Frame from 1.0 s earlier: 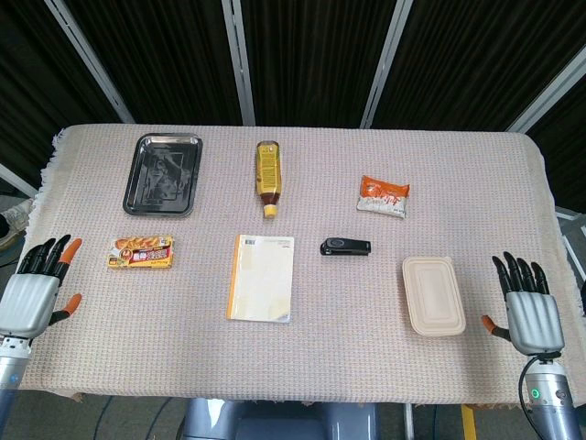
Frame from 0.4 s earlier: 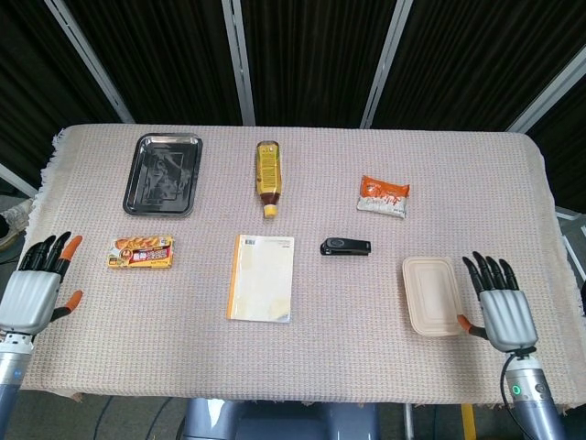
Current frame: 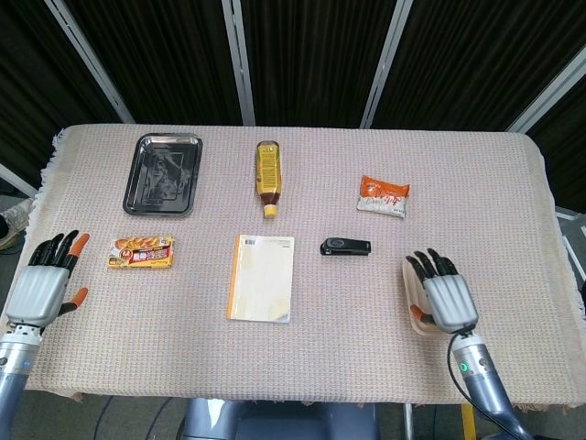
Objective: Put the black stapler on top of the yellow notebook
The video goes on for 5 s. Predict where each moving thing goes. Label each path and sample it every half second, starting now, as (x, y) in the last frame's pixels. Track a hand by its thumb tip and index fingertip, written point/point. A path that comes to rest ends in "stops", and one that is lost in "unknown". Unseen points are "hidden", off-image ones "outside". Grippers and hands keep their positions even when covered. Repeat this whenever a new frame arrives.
black stapler: (345, 247) (345, 247) (345, 247) (345, 247) (344, 255) (334, 265) (297, 291) (276, 294) (263, 298) (259, 299) (258, 296)
right robot hand: (412, 306)/(407, 257) (373, 281)/(364, 240) (355, 269)/(346, 232) (345, 263)/(338, 235) (342, 266)/(335, 237) (332, 278)/(323, 246) (296, 303)/(284, 271) (273, 306)/(261, 275) (261, 309)/(248, 281) (256, 309)/(243, 282) (251, 306)/(231, 267)

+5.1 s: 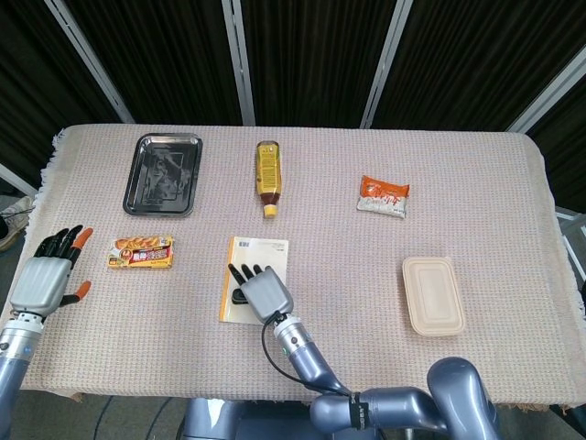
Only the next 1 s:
right robot hand: (250, 305)/(229, 265) (289, 288)/(268, 243) (389, 277)/(382, 224)

